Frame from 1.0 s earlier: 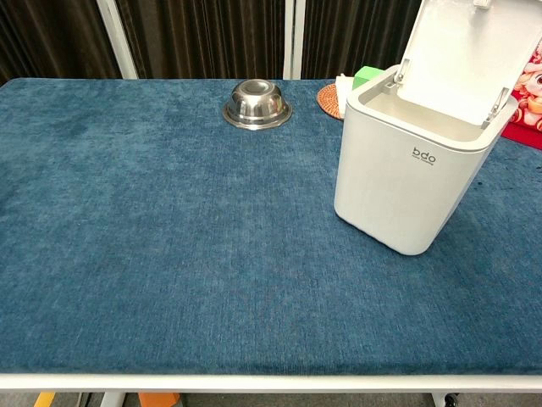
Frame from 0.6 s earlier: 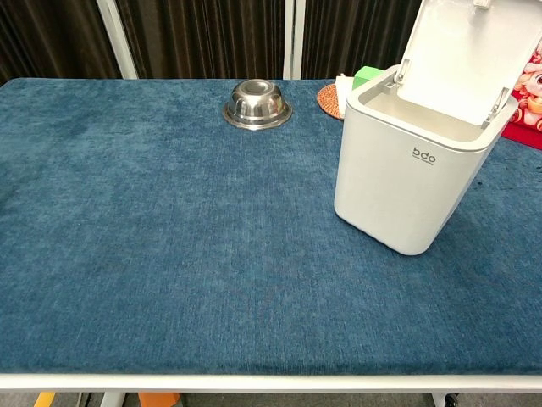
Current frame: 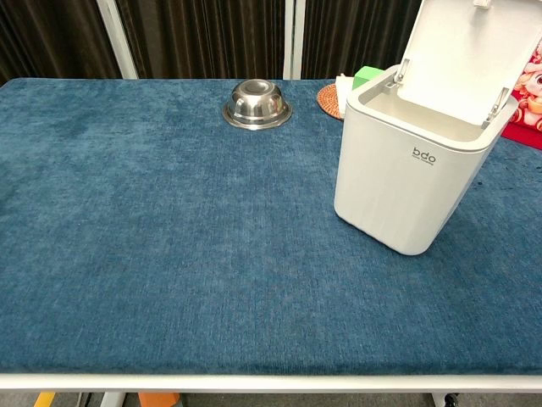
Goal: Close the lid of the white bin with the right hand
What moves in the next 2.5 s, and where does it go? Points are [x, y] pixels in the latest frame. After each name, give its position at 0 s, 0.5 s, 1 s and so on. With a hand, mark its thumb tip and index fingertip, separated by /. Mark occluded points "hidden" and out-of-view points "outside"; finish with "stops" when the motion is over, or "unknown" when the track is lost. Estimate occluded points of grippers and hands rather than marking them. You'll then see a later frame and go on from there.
white bin lid: [465, 56] [465, 56] [462, 55] [430, 97] [422, 104] [425, 106]
right robot hand: outside outside outside [529, 98]/[428, 85] [509, 117]/[414, 98] [513, 116]/[416, 100]

